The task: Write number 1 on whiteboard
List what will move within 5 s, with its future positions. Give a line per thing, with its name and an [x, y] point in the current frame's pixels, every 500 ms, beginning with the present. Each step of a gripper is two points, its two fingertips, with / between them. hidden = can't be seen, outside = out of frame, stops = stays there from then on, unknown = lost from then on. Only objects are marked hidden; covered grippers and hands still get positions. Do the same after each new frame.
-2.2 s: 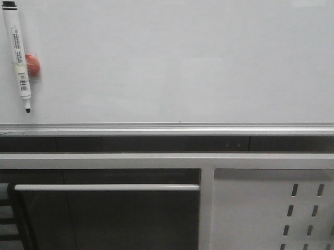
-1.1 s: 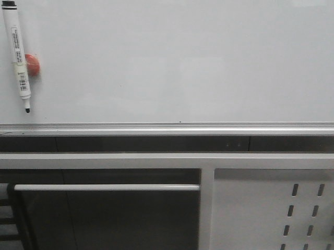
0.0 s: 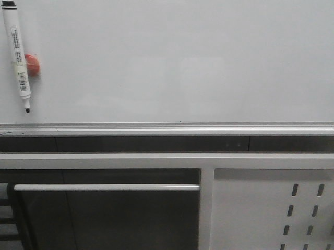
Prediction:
left gripper: outside outside outside outside outside outside [16, 105]/[1, 102] [31, 91]/[4, 89] [35, 79]/[7, 77] [28, 74]/[3, 72] outside

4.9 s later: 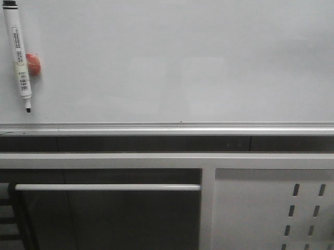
white marker with red magnet: [19, 56] [19, 56] [19, 56] [19, 56] [19, 56] [19, 56] [19, 56] [20, 55] [42, 53] [77, 42] [121, 33]
left gripper: outside outside outside [20, 81]/[1, 78] [39, 98]/[12, 93] [45, 92]/[18, 84] [46, 92]/[24, 86] [38, 92]/[23, 89] [57, 91]/[43, 89] [93, 84]/[80, 81] [136, 82]/[125, 78]

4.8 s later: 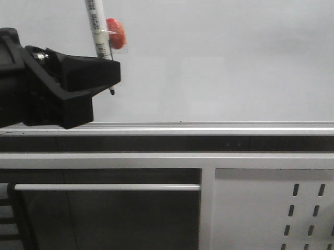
white marker with red magnet: [100, 30] [153, 38] [184, 32] [192, 44] [197, 39] [202, 34] [203, 30] [207, 17] [209, 10] [204, 8] [232, 3]
left gripper: [119, 72]/[107, 70] [162, 95]/[152, 90] [169, 87]/[161, 75] [156, 102]/[148, 81] [160, 93]/[153, 71] [165, 83]/[159, 60] [165, 77]/[159, 54] [170, 65]/[164, 41] [173, 57]/[167, 34] [175, 69]/[160, 24] [141, 46]/[122, 7]
right gripper: outside outside outside outside outside [262, 7]/[264, 0] [261, 6]/[262, 0] [257, 3]/[260, 0] [257, 3]/[259, 0] [256, 2]/[259, 0] outside

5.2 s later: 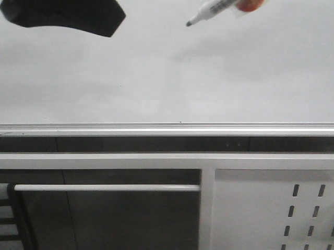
white marker with red magnet: [253, 0] hidden hidden hidden hidden hidden hidden hidden [253, 2] [249, 6] [247, 10]
left gripper: [118, 26]/[99, 0] [104, 27]/[86, 0] [95, 3]/[76, 0] [95, 3]/[76, 0] outside outside outside outside outside outside outside
right gripper: outside outside outside outside outside outside outside outside [303, 6]/[306, 0] [289, 16]/[295, 6] [275, 25]/[282, 11]

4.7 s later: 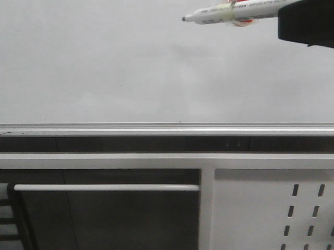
white marker with red magnet: [246, 10] [247, 10] [247, 11] [245, 16] [242, 23] [239, 33] [242, 28] [239, 33] [226, 70] [217, 119] [196, 132]
right gripper: [279, 24]/[286, 10] [272, 25]/[279, 12] [265, 27]/[272, 13] [260, 33]/[267, 19] [255, 40]/[263, 27] [253, 50]/[260, 37] [255, 44]/[262, 32] [252, 50]/[259, 38] [239, 88]/[248, 75] [228, 136]/[239, 123] [218, 154]/[234, 136]

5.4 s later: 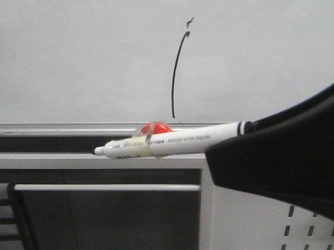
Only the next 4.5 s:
white marker with red magnet: [180, 141] [91, 72] [22, 19] [60, 44] [104, 52] [162, 63] [166, 54] [163, 36] [163, 29] [163, 23]
left gripper: outside outside outside outside outside [101, 94]/[100, 31] [112, 79]/[103, 34] [115, 77]/[106, 33] [132, 64]/[125, 30] [148, 53]/[142, 27]
right gripper: [210, 167]/[230, 146] [117, 82]/[143, 73] [40, 17]/[73, 20] [83, 30]/[111, 35] [131, 38]/[153, 42] [195, 49]/[210, 51] [202, 39]/[216, 43] [201, 19]/[215, 26] [200, 12]/[214, 20] [198, 6]/[214, 15]

